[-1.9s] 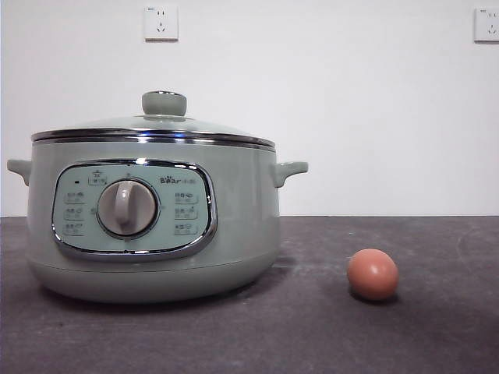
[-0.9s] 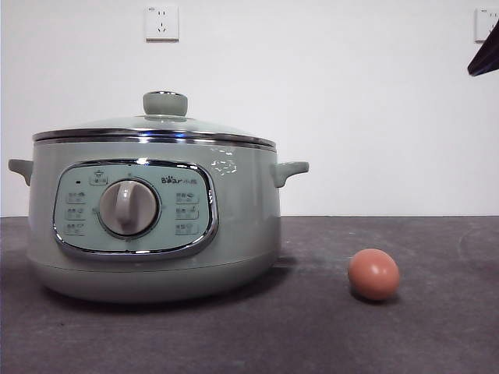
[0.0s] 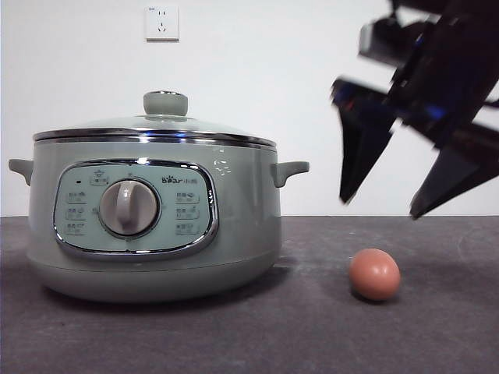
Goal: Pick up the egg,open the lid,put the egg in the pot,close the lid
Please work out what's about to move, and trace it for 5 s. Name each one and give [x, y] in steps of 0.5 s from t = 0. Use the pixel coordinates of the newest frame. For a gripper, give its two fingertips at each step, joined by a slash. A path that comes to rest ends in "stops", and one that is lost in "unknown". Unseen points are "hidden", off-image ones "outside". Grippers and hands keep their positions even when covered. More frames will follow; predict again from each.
brown egg: [373, 274] [374, 274] [385, 256] [424, 147] [445, 137] [402, 90] [281, 56] hidden hidden hidden hidden
glass pot lid with knob: [156, 126] [156, 126] [156, 126] [156, 126] [155, 123] [138, 83] hidden hidden hidden hidden hidden
left gripper: outside outside outside [116, 56]/[160, 26] [144, 112]/[191, 104] [127, 60]/[172, 56] outside outside outside outside outside
right gripper: [344, 202]/[413, 217] [342, 274]/[403, 282] [352, 255]/[408, 257] [389, 145]/[448, 149] [409, 137]/[469, 139] [370, 85]/[426, 93] [254, 47]/[301, 65] [161, 144]/[205, 155] [140, 216]/[189, 223] [136, 195]/[195, 204] outside

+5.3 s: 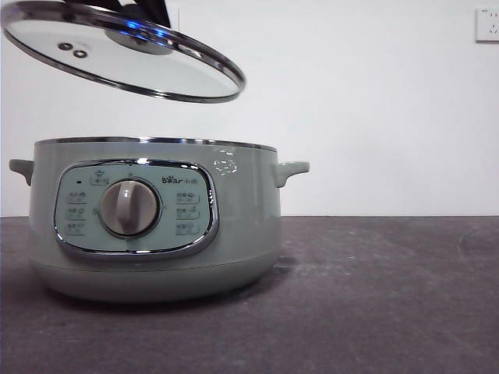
glass pot lid with knob: [125, 51] [145, 95] [152, 108] [152, 121] [157, 125] stops
left gripper: [125, 16]/[169, 29] [141, 64]/[187, 73] [143, 83]/[189, 84] [143, 102]/[189, 101] [147, 111]/[192, 110] [147, 115]/[197, 113] [139, 71]/[200, 62] [133, 17]/[198, 2] outside outside outside

